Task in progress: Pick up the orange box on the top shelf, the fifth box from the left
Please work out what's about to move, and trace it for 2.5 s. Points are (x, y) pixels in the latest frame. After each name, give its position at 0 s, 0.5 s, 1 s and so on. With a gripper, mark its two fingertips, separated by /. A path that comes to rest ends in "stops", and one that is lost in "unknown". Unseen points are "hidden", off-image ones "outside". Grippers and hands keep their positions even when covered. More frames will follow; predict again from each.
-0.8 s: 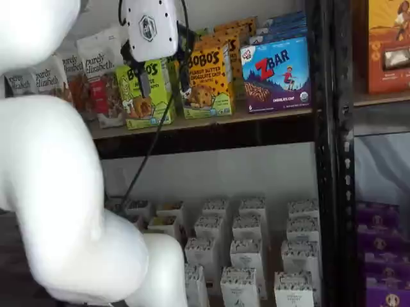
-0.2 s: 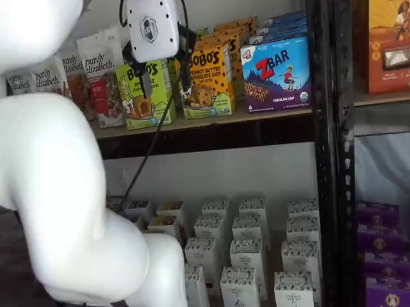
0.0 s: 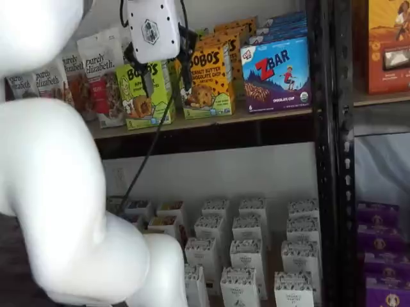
gripper: (154, 92)/(189, 87) (166, 82)/(199, 76) (168, 66)/(198, 60) (167, 55)/(196, 48) (168, 49)/(197, 41) (168, 48)/(197, 40)

